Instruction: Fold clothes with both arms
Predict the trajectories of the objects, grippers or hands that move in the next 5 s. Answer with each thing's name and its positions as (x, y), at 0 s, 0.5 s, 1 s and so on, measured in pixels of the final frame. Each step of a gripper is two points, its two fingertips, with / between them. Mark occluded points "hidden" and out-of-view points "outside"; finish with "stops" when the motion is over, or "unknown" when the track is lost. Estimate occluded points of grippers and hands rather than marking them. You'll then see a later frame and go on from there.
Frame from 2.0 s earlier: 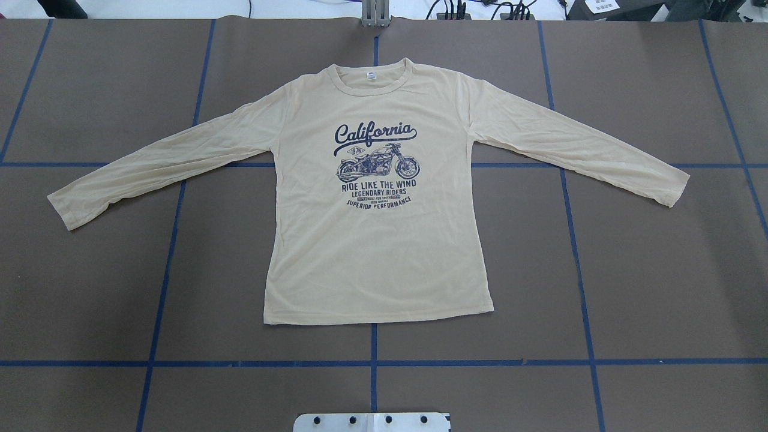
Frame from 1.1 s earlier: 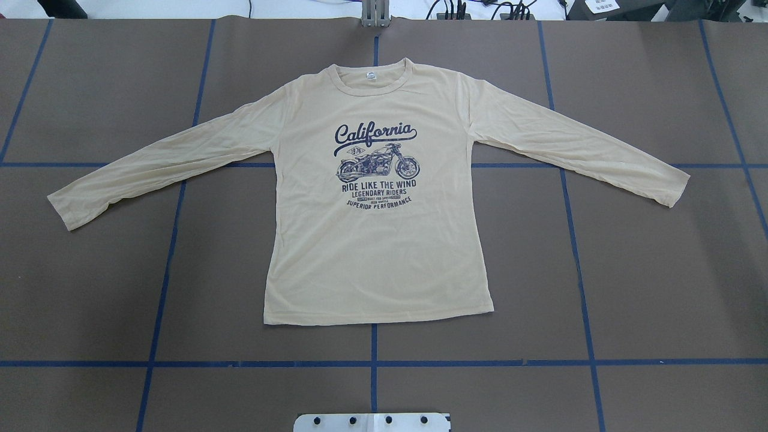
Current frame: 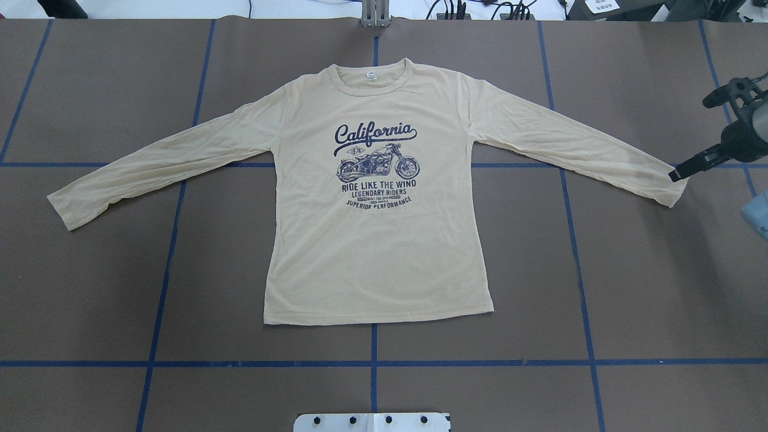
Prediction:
robot's right gripper: (677, 176)/(709, 162) (654, 182)/(687, 166) (669, 183)/(701, 170) (668, 180)/(700, 169) (664, 179)/(695, 169) (664, 181)/(691, 172) (666, 182)/(686, 175) (670, 170)/(671, 170) (658, 148)/(659, 148) (593, 106)/(595, 106) (505, 68)/(506, 68)

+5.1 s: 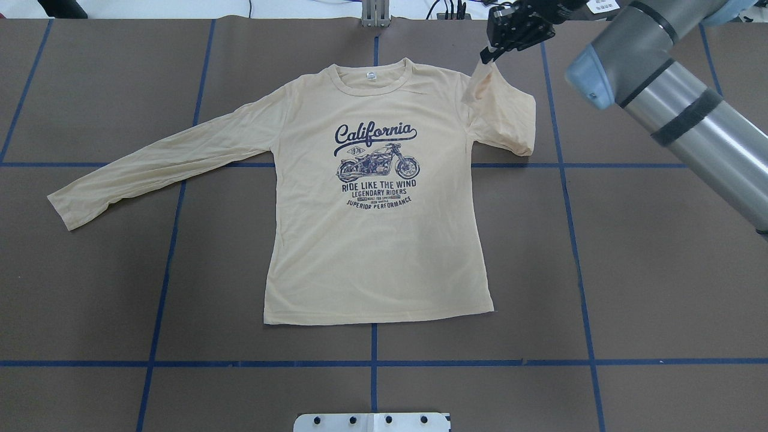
robot's left gripper: outside outside outside outside outside outside (8, 148)/(51, 144) (29, 188)/(72, 182) (35, 200)/(77, 196) (43, 205)/(77, 203) (54, 205)/(72, 204)
robot's right gripper: (480, 60)/(481, 60) (355, 60)/(357, 60) (325, 91)/(327, 91) (317, 113)/(319, 112) (292, 107)/(326, 103) (318, 94)/(363, 94) (419, 99)/(464, 95) (503, 102)/(550, 97) (519, 107)/(566, 101) stops

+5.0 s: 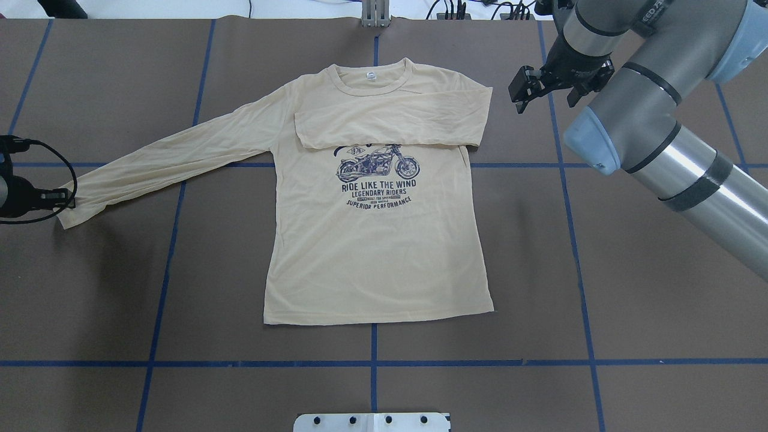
cream long-sleeve shirt: (347, 188) (348, 188) (352, 188) (360, 190) (368, 191) (376, 192) stops
robot's left gripper: (54, 205)/(72, 204) (70, 200)/(71, 200) (99, 186)/(100, 186) (174, 104)/(175, 104) (310, 65)/(311, 65) (397, 111)/(398, 110) (431, 145)/(431, 145) (446, 169)/(470, 156) (402, 176)/(442, 155) (342, 187)/(387, 169) (307, 193)/(355, 177)
robot's right gripper: (520, 110)/(567, 104) (522, 111)/(569, 105) (544, 112)/(591, 106) (591, 116)/(637, 107) (617, 120)/(665, 112) (621, 120)/(669, 112) (620, 121)/(668, 114) (612, 126)/(659, 122) (579, 150)/(626, 149) (528, 213)/(573, 213) (480, 281)/(525, 277)

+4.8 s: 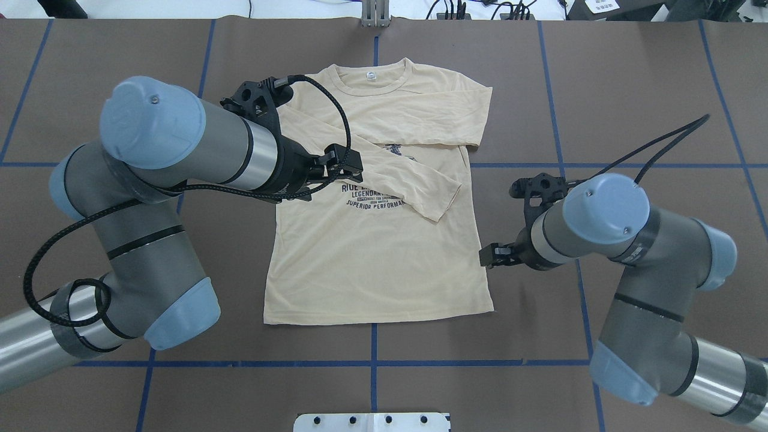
robot's left gripper: (313, 193)/(359, 176) (304, 193)/(352, 176) (302, 192)/(349, 176) (301, 192)/(349, 175) (301, 192)/(349, 176) (291, 202)/(337, 186) (273, 257)/(320, 243) (255, 298)/(298, 288) (254, 311)/(291, 303) (260, 316)/(288, 310) (275, 314)/(278, 313)
robot's right gripper: (491, 262)/(536, 259) (464, 300)/(508, 295) (461, 303)/(499, 298) (470, 303)/(494, 300) (483, 303)/(487, 302) (479, 300)/(480, 300) (472, 297)/(473, 297) stops

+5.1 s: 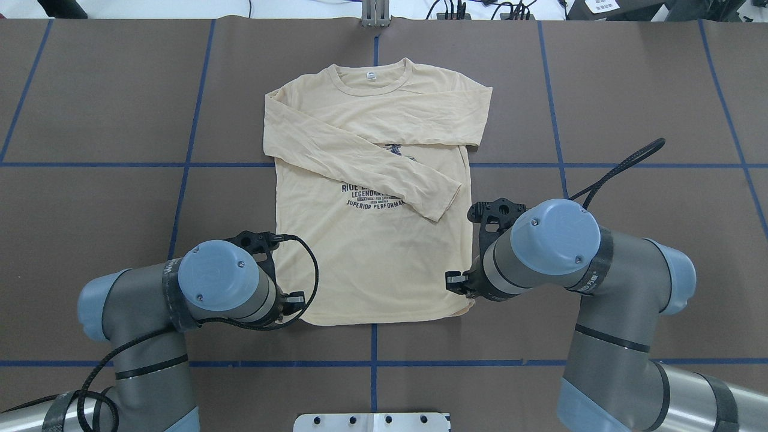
cream long-sleeve shirt: (376, 193) (378, 198) (385, 221) (384, 205) (384, 170) (385, 153) stops
robot's left gripper: (278, 314)/(278, 313) (276, 313)/(276, 313) (278, 337)/(278, 337) (278, 314)/(278, 314) (256, 200)/(257, 200) (277, 102)/(277, 102) (279, 85)/(279, 85) (289, 101)/(289, 101) (289, 100)/(295, 98) (251, 86)/(292, 76) (241, 88)/(283, 78)
robot's right gripper: (469, 293)/(470, 293) (481, 297)/(482, 297) (517, 323)/(518, 323) (511, 290)/(512, 290) (505, 183)/(506, 183) (495, 103)/(496, 103) (479, 90)/(480, 90) (475, 96)/(476, 96) (470, 97)/(482, 99) (462, 105)/(500, 109) (454, 155)/(494, 162)

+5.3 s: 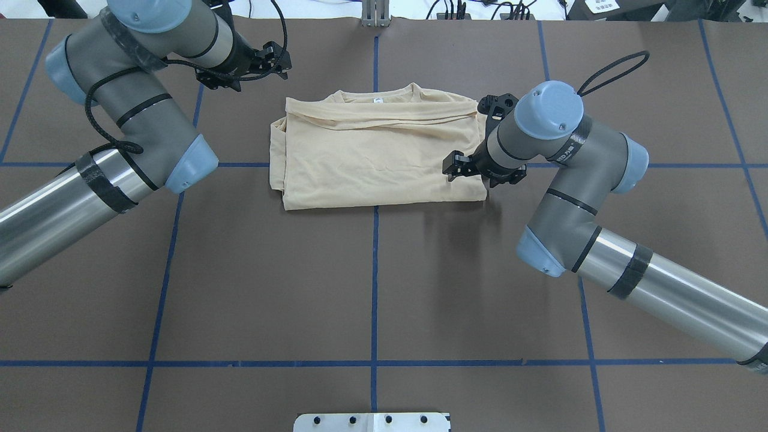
cream long-sleeve shirt: (384, 149) (384, 149) (384, 149) (384, 149) (388, 156) (409, 199) (432, 246) (442, 272) stops
robot's left gripper: (241, 86)/(284, 76) (240, 86)/(283, 75) (238, 87)/(281, 77) (237, 88)/(281, 78) (238, 88)/(281, 77) (232, 90)/(275, 79) (222, 97)/(265, 86) (235, 130)/(278, 121) (291, 230)/(333, 216) (314, 256)/(352, 242) (310, 248)/(347, 235)
robot's right gripper: (451, 176)/(489, 181) (452, 185)/(489, 189) (452, 188)/(487, 192) (464, 191)/(477, 193) (477, 204)/(478, 204) (480, 259)/(480, 259) (483, 362)/(484, 362) (467, 371)/(502, 373) (458, 283)/(510, 292) (460, 253)/(511, 262) (460, 251)/(511, 260)

